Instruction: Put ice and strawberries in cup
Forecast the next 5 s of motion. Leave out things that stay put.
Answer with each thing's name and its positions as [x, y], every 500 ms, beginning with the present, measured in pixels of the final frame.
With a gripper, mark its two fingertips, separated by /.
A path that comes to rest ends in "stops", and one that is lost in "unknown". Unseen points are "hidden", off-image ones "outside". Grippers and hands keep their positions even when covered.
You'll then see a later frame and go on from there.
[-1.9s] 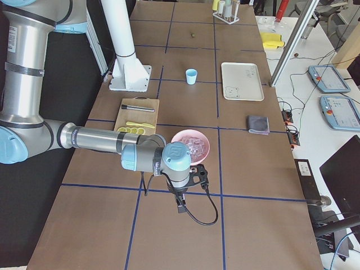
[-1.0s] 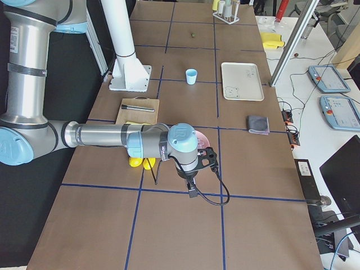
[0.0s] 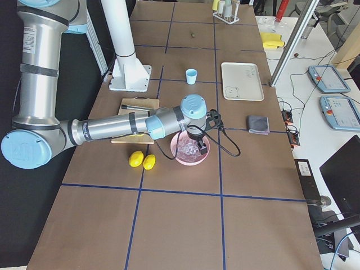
clear ice cube: [188, 152] [188, 152] [188, 152] [188, 152] [188, 152] [188, 152] [189, 148] [196, 133] [202, 117] [199, 95] [196, 72]
robot's right gripper: [193, 134]/[200, 150] [190, 134]/[196, 148] [185, 144]/[191, 158] [184, 143]/[190, 156] [185, 143]/[190, 154] [185, 149]/[188, 154] [185, 146]/[187, 150] [190, 136]/[192, 140] [201, 114]/[202, 118] [202, 80]/[203, 83] [194, 63]/[195, 66]

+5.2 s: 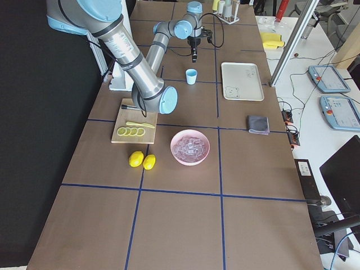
clear ice cube: [194, 62] [194, 65] [194, 68] [193, 71] hidden hidden hidden hidden hidden hidden hidden
robot's right gripper: [194, 60]/[194, 63] [193, 65]/[194, 67] [191, 68]/[191, 70] [191, 65]/[192, 71] [193, 60]/[195, 69] [200, 65]/[203, 75] [202, 83]/[207, 93] [196, 105]/[204, 117] [189, 121]/[198, 133] [191, 126]/[199, 139] [190, 132]/[198, 145]

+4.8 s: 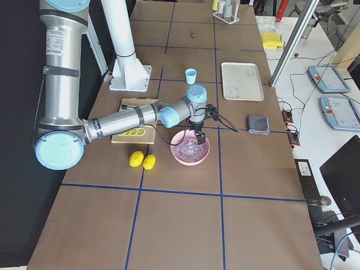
clear ice cube: [193, 148] [193, 148] [193, 148] [193, 148] [193, 148] [193, 148] [193, 148] [191, 143] [193, 118] [194, 93] [195, 70]
robot's right gripper: [191, 131]/[199, 144] [189, 133]/[197, 145] [189, 134]/[196, 145] [187, 136]/[194, 147] [186, 139]/[192, 150] [186, 140]/[191, 149] [186, 143]/[190, 148] [189, 141]/[191, 145] [198, 119]/[200, 122] [199, 83]/[200, 87] [195, 63]/[194, 65]

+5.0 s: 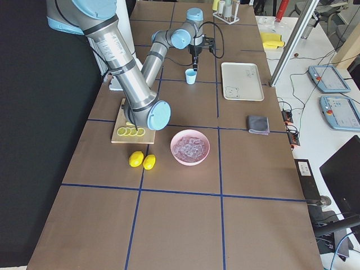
robot's right gripper: [195, 64]/[195, 67] [193, 63]/[192, 65] [192, 67]/[191, 70] [191, 68]/[191, 70] [193, 62]/[192, 70] [199, 62]/[199, 71] [202, 75]/[205, 85] [199, 99]/[205, 111] [193, 125]/[199, 138] [193, 135]/[196, 149] [193, 141]/[191, 154]

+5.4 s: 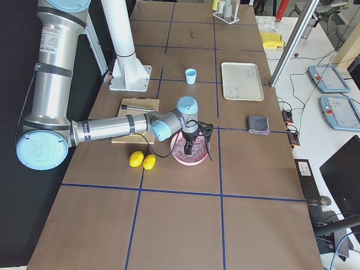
clear ice cube: [187, 155] [187, 155] [187, 155] [187, 155] [187, 154] [189, 150] [193, 141] [199, 126] [203, 109] [199, 89] [195, 71]
robot's right gripper: [193, 141]/[189, 154] [191, 145]/[187, 156] [191, 148]/[188, 157] [192, 148]/[189, 157] [192, 150]/[190, 156] [192, 149]/[191, 153] [198, 138]/[197, 142] [201, 125]/[202, 129] [203, 101]/[204, 105] [197, 74]/[198, 77] [195, 68]/[195, 71]

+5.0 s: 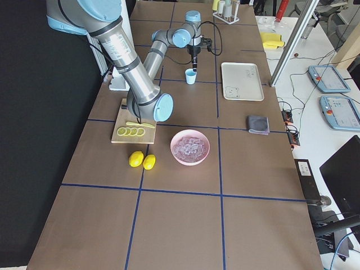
robot's left gripper: outside outside outside outside outside outside outside outside outside/[195, 1] [196, 3]/[194, 8] [196, 11]/[194, 17]
robot's right gripper: [195, 68]/[195, 71] [194, 68]/[194, 70] [192, 68]/[192, 71] [194, 66]/[194, 72] [201, 62]/[201, 71] [215, 71]/[218, 81] [227, 101]/[234, 113] [217, 141]/[226, 158] [197, 169]/[201, 189] [194, 171]/[198, 191] [194, 171]/[198, 191]

